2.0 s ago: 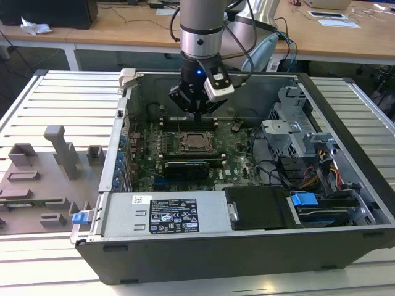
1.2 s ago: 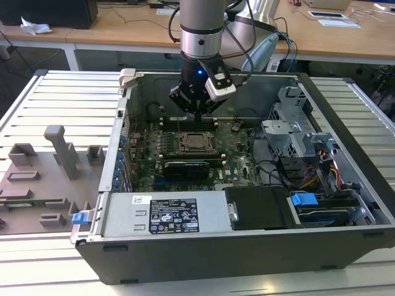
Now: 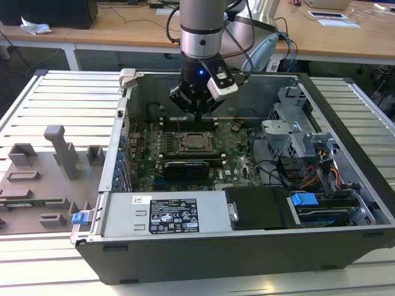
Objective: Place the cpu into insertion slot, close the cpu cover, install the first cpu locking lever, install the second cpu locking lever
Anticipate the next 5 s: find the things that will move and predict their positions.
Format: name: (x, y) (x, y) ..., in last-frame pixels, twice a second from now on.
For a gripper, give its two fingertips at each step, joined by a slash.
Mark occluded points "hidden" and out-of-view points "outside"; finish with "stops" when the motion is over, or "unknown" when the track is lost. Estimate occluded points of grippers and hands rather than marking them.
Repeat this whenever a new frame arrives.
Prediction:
gripper: (198, 125)/(198, 125) (198, 125)/(198, 125) (198, 125)/(198, 125) (198, 125)/(198, 125) (198, 125)/(198, 125) (198, 124)/(198, 125) (198, 124)/(198, 124) (198, 124)/(198, 124) (198, 124)/(198, 124) (196, 124)/(196, 124) (190, 124)/(189, 124)

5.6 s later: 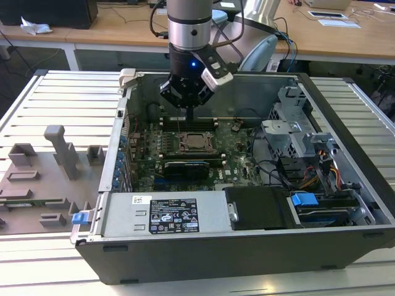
gripper: (190, 120)/(189, 120) (190, 117)/(190, 117) (190, 117)/(190, 117) (190, 117)/(190, 117) (190, 117)/(190, 117) (189, 117)/(189, 117) (185, 117)/(185, 117) (185, 115)/(185, 115) (185, 113)/(185, 113) (185, 111)/(185, 111) (181, 111)/(180, 111)

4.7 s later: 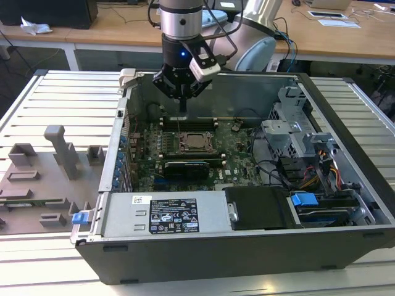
gripper: (184, 111)/(184, 111) (177, 111)/(177, 111) (174, 111)/(173, 111) (173, 113)/(173, 113) (173, 113)/(173, 113) (173, 114)/(173, 114) (173, 115)/(173, 115) (174, 116)/(173, 116) (174, 118)/(173, 118) (175, 118)/(175, 118) (178, 118)/(177, 118)

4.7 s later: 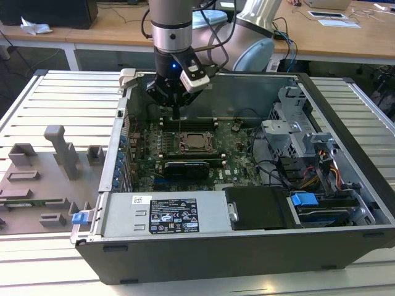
metal CPU locking lever: (180, 121) (188, 125) (192, 127) stops
gripper: (176, 118)/(176, 118) (178, 118)/(178, 118) (180, 118)/(180, 118) (182, 118)/(182, 118) (186, 118)/(185, 118) (186, 119)/(186, 119) (186, 120)/(186, 120) stops

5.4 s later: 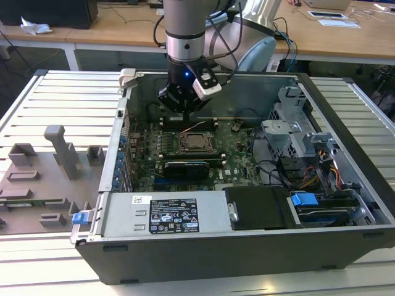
gripper: (186, 123)/(186, 123) (186, 124)/(186, 124) (187, 125)/(186, 125) (187, 126)/(186, 126) (187, 127)/(186, 127) (187, 127)/(186, 127) (187, 128)/(187, 128) (187, 128)/(187, 128) (188, 127)/(188, 127) (190, 127)/(190, 127) (193, 128)/(193, 128)

